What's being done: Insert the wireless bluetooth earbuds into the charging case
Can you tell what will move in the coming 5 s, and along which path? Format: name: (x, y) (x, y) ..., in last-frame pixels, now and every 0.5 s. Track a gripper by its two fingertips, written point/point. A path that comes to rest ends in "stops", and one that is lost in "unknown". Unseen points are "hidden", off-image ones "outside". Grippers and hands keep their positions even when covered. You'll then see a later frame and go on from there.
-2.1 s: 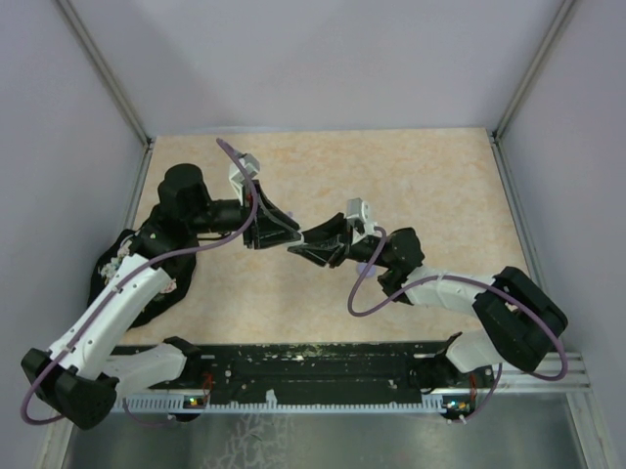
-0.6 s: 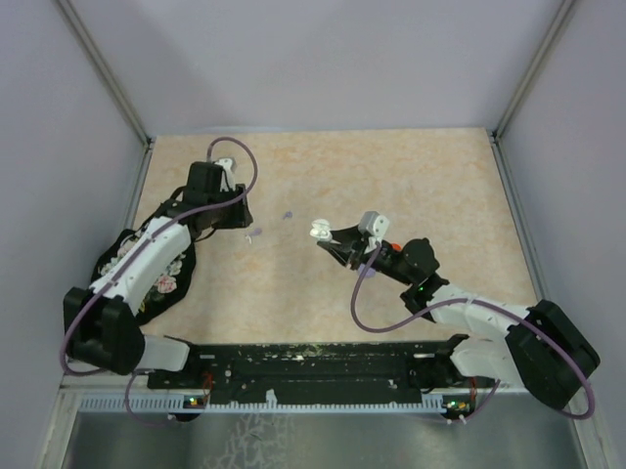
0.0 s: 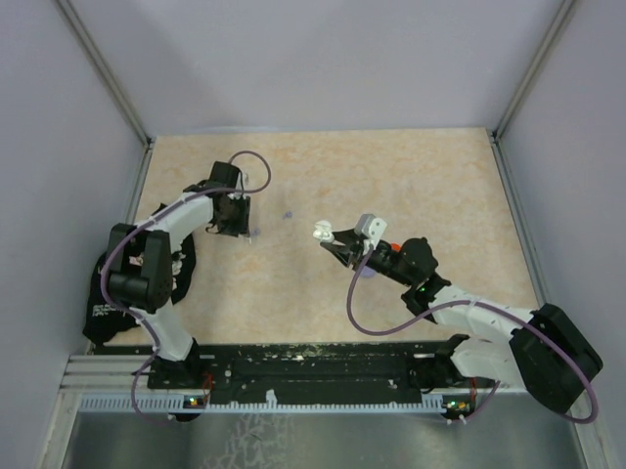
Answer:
white charging case: (323, 232) (323, 232) (324, 234) (324, 233) (325, 230) (325, 224) (323, 218) (319, 212) stops
white earbud: (249, 238) (247, 239) (246, 239) (245, 241) (252, 235) (271, 214) (288, 202) (299, 203) (307, 208) stops
robot's left gripper: (238, 235)/(247, 235) (242, 237)/(250, 237) (243, 239)/(249, 239) (245, 242)/(247, 242) (255, 226)/(257, 227) (273, 208)/(274, 208) (289, 202)/(289, 203) (301, 204)/(301, 206) (310, 209)/(310, 210) stops
robot's right gripper: (322, 241)/(326, 233) (323, 241)/(327, 234) (323, 242)/(327, 235) (323, 242)/(328, 234) (323, 240)/(328, 233) (323, 232)/(328, 225) (318, 229)/(323, 222) (314, 222)/(318, 214) (308, 225)/(313, 217) stops

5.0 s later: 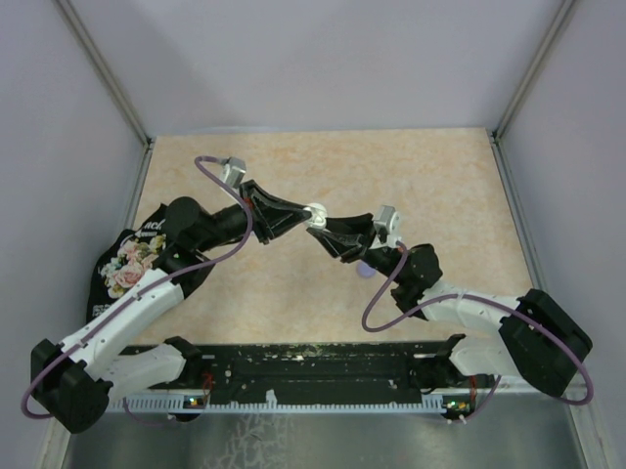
white charging case: (316, 215) (315, 214) (314, 215) (317, 214) (312, 213) (309, 222) (317, 223) (338, 224) (348, 229) (353, 241) (357, 244)
robot's left gripper: (309, 210)/(310, 211) (308, 212)/(310, 214) (305, 210)/(309, 218) (298, 199)/(307, 214) (308, 211)/(314, 228) (314, 210)/(315, 229) (292, 202)/(306, 216) (245, 218)/(273, 226) (228, 231)/(259, 237) stops
robot's right gripper: (308, 226)/(312, 218) (308, 224)/(312, 216) (307, 225)/(312, 217) (309, 225)/(314, 216) (307, 224)/(311, 215) (303, 231)/(306, 222) (309, 231)/(313, 225) (337, 231)/(342, 229) (345, 236)/(351, 236) (348, 246)/(354, 248) (353, 246)/(368, 248)

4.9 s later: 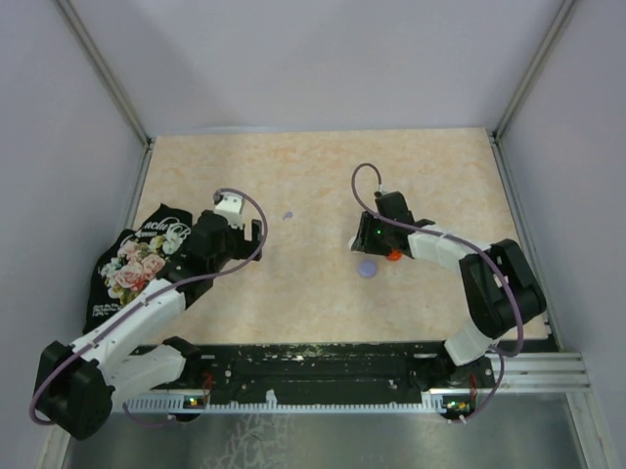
purple charging case: (367, 268) (367, 268) (357, 274) (346, 278) (342, 279) hidden hidden hidden (307, 256) (307, 253) (304, 246)
robot's left gripper: (230, 231)/(261, 237) (242, 236)/(271, 243) (247, 241)/(275, 248) (253, 244)/(280, 251) (260, 248)/(284, 252) (253, 255)/(274, 253) (263, 264)/(281, 261) (280, 262)/(290, 259) (296, 255)/(303, 255) (304, 252)/(306, 252) (301, 244)/(303, 246)
robot's right gripper: (353, 248)/(366, 250) (357, 253)/(375, 253) (347, 274)/(366, 272) (336, 282)/(355, 278) (332, 282)/(350, 269) (337, 290)/(350, 273) (335, 291)/(345, 279) (316, 272)/(326, 260) (304, 265)/(313, 251) (302, 264)/(312, 250) (309, 260)/(317, 243)

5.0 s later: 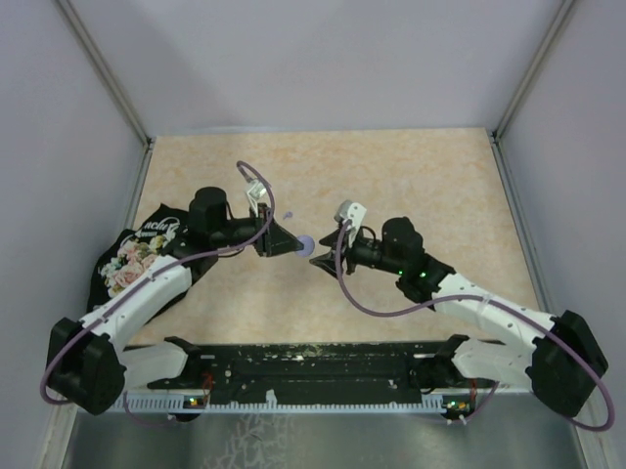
purple charging case: (304, 245) (302, 241) (305, 254) (304, 256) (303, 253) (300, 252) (309, 247) (328, 243) (337, 239) stops
robot's left gripper: (301, 243)/(303, 245) (299, 238)/(300, 243) (302, 249)/(302, 255) (301, 251)/(301, 256) (296, 236)/(301, 249) (291, 222)/(299, 238) (279, 214)/(294, 229) (256, 212)/(275, 218) (250, 222)/(266, 225) (252, 230)/(262, 232) (255, 232)/(261, 233)
robot's right gripper: (310, 260)/(318, 242) (306, 267)/(310, 245) (301, 268)/(302, 254) (301, 265)/(301, 259) (300, 262)/(300, 256) (300, 264)/(300, 258) (307, 261)/(309, 256) (330, 250)/(334, 244) (336, 247)/(340, 242) stops

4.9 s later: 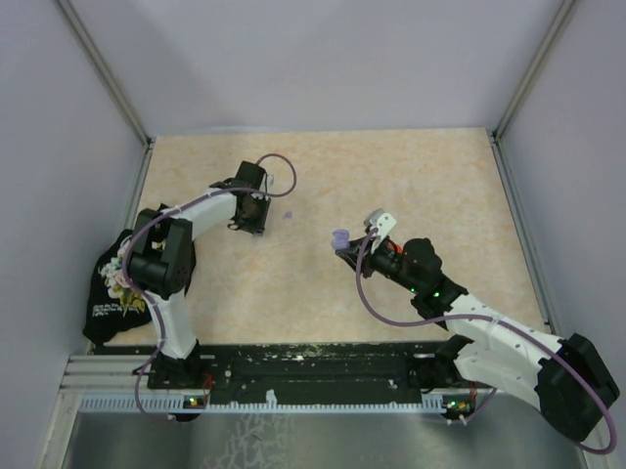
purple charging case: (340, 239) (340, 239) (338, 237) (332, 231) (324, 226) (318, 222) stops
purple earbud: (256, 232) (258, 236) (265, 228) (281, 213) (294, 211) (305, 215) (316, 218) stops
robot's left gripper: (255, 232)/(262, 233) (257, 232)/(260, 233) (264, 224)/(267, 224) (284, 205)/(286, 206) (291, 204)/(292, 204) (304, 207)/(305, 208) (316, 213)/(316, 214) stops
robot's right gripper: (337, 249)/(342, 244) (338, 249)/(342, 244) (335, 249)/(339, 244) (328, 240)/(332, 235) (320, 236)/(324, 231) (310, 231)/(314, 225) stops

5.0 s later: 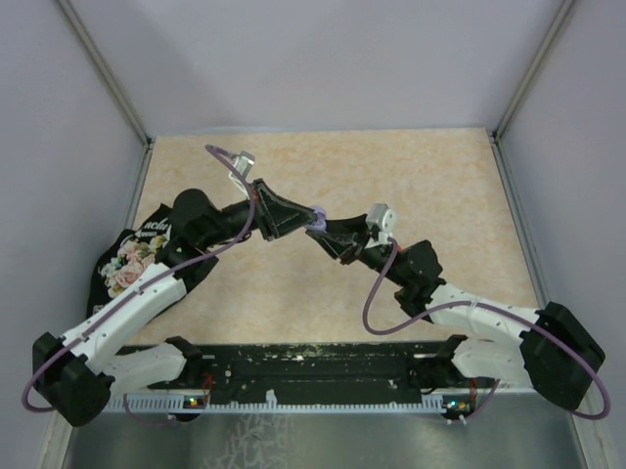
robot's left gripper: (316, 212)/(316, 213) (317, 214)/(317, 215) (313, 213)/(317, 218) (314, 213)/(318, 219) (315, 215)/(319, 222) (317, 222)/(320, 231) (311, 217)/(317, 230) (302, 221)/(310, 232) (302, 222)/(309, 234) (307, 225)/(313, 236) (310, 222)/(316, 233)

